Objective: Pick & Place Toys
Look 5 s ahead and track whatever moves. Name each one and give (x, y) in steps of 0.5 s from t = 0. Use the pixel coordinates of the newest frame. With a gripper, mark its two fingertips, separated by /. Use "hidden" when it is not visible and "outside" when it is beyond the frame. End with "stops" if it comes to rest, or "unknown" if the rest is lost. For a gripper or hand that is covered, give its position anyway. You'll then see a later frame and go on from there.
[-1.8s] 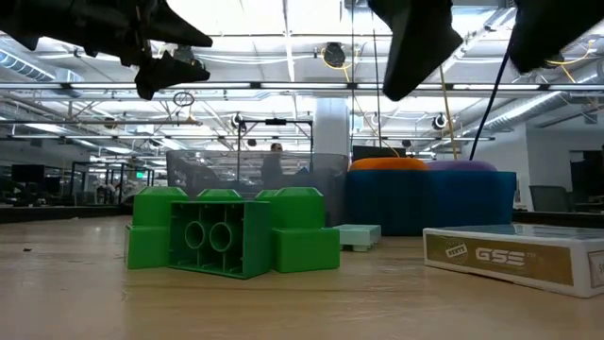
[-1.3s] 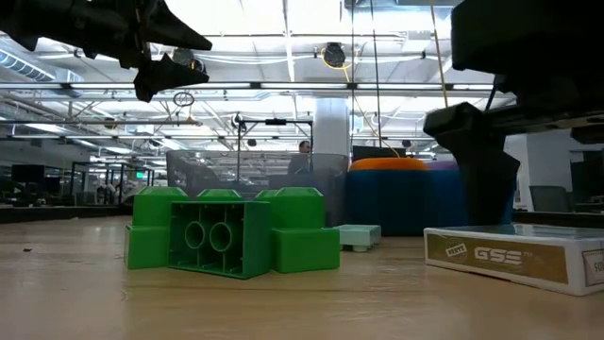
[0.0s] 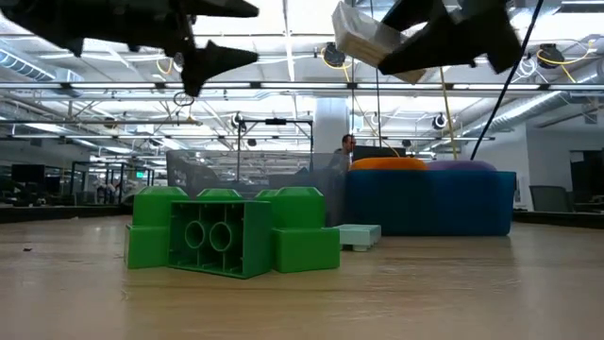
GSE card box: (380, 43) (373, 44) (369, 46) (340, 42) (288, 85) (267, 139) (265, 149) (248, 185) stops
flat mint brick: (355, 237) (355, 237) (355, 237) (355, 237) (355, 237) (355, 237) (355, 237) (355, 237) (355, 237) (353, 237) (415, 249)
robot's left gripper: (258, 55)/(257, 11) (337, 31)/outside (348, 43)/(360, 8) (343, 25)/(346, 14) (276, 77)/(278, 68) (259, 129)/(260, 124) (258, 142)/(259, 135) (252, 157)/(255, 133) (255, 105)/(259, 67) (253, 98)/(255, 58) (253, 98)/(255, 57)
robot's right gripper: (376, 77)/(374, 45) (369, 80)/(370, 47) (366, 76)/(368, 44) (361, 56)/(373, 37) (406, 1)/outside (395, 9)/outside (395, 11)/outside outside (351, 53)/(336, 60) (368, 249)/(348, 236) (393, 142)/(345, 163)

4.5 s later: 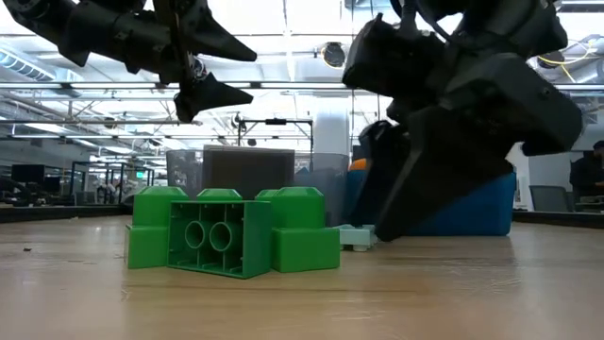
flat mint brick: (353, 237) (415, 249) (402, 244) (392, 242) (397, 243) (408, 245) (418, 246) (425, 247) (421, 246) (436, 250) (405, 187)
robot's right gripper: (368, 249)/(348, 236) (393, 142)/(345, 163) (417, 276)/(357, 240) (405, 257)/(368, 230) (417, 228)/(389, 228) (468, 264)/(456, 260) (398, 194)/(382, 193) (454, 240)/(379, 218) (456, 262)/(380, 241) (454, 252)/(384, 243) (438, 293)/(398, 283)

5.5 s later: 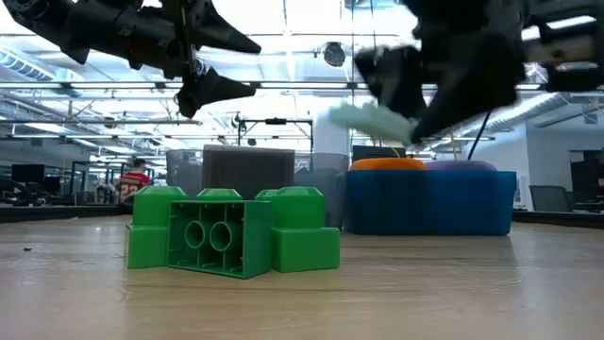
flat mint brick: (374, 123) (310, 67) (295, 59) (295, 59) (292, 66) (283, 80) hidden hidden hidden hidden hidden
robot's left gripper: (256, 91)/(260, 50) (267, 57)/(270, 14) (270, 64)/(277, 26) (292, 70)/(300, 41) (293, 65)/(294, 60) (289, 101)/(291, 98) (302, 160)/(309, 157) (284, 134)/(297, 120) (231, 54)/(236, 26) (131, 122)/(117, 70) (128, 237)/(107, 227)
robot's right gripper: (398, 155)/(371, 152) (318, 83)/(318, 72) (305, 79)/(307, 70) (305, 80)/(307, 70) (307, 78)/(312, 68) (367, 90)/(374, 90) (376, 87)/(380, 88) (375, 87)/(379, 88) (375, 87)/(379, 89) (374, 45)/(372, 56) outside/(406, 3)

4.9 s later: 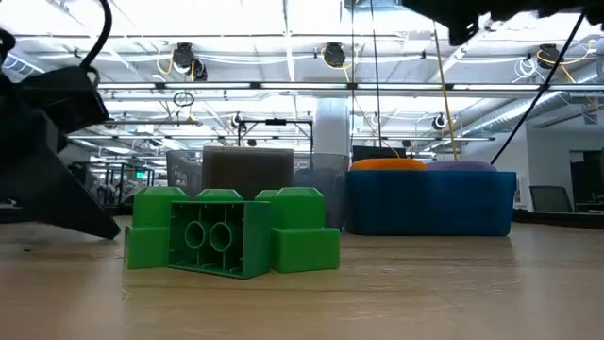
large green block: (295, 231) (307, 236) (319, 241) (331, 246) stops
small dark green brick: hidden hidden hidden hidden hidden hidden (189, 124) (237, 89) (274, 106) hidden hidden
robot's left gripper: (114, 235)/(94, 216) (198, 230)/(189, 238) (238, 234)/(242, 243) (241, 250)/(239, 252) (247, 240)/(249, 241) (267, 172)/(269, 164) (267, 127)/(268, 115) (293, 45)/(298, 33) (304, 102)/(310, 96) (310, 150)/(317, 145) (302, 145)/(321, 126)
robot's right gripper: outside/(398, 10) outside outside outside outside outside outside outside outside/(398, 10) (398, 17)/(392, 31) (399, 18)/(393, 32)

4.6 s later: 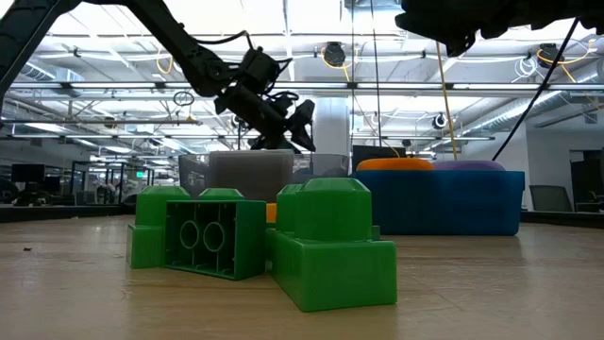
green two-stud block: (189, 230) (189, 230) (189, 230) (189, 230) (189, 230) (193, 228) (212, 160) (242, 69) (274, 64) (280, 63) (286, 64)
dark green hollow brick: (215, 239) (215, 239) (215, 239) (215, 239) (215, 239) (223, 239) (227, 239) stops
robot's left gripper: (305, 155)/(316, 148) (299, 135)/(318, 112) (285, 63)/(292, 14) (173, 69)/outside (184, 203)/(149, 183) (190, 232)/(164, 224) (194, 244)/(184, 247) (242, 75)/(242, 58) (267, 84)/(264, 63) (271, 84)/(269, 63) (271, 67)/(267, 23)
robot's right gripper: (398, 17)/(392, 31) (400, 15)/(393, 29) outside outside outside outside outside outside (295, 44)/(299, 78) (282, 60)/(284, 84) (288, 67)/(288, 81)

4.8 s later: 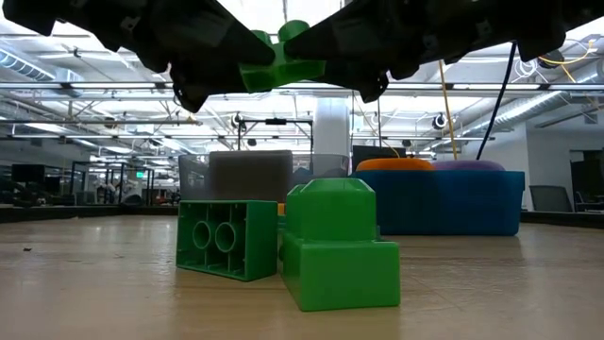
green two-stud block: (281, 59) (293, 73) (302, 93) hidden hidden hidden hidden hidden hidden hidden hidden
dark green hollow brick: (227, 239) (227, 239) (227, 239) (227, 239) (227, 239) (227, 239) (228, 198) (229, 131) (231, 63) (248, 56) (276, 89)
robot's left gripper: (273, 83)/(271, 58) (243, 8)/outside (248, 10)/outside (253, 11)/outside (258, 5)/outside (256, 6)/outside (238, 57)/outside (234, 258)/(156, 275) (225, 235)/(204, 232) (257, 64)/(254, 57) (273, 99)/(275, 97)
robot's right gripper: (283, 67)/(284, 81) (314, 14)/(314, 31) (302, 98)/(308, 103) (315, 159)/(321, 161) (308, 155)/(321, 161) (327, 33)/(321, 67) outside outside outside outside/(342, 18) (331, 75)/(328, 90)

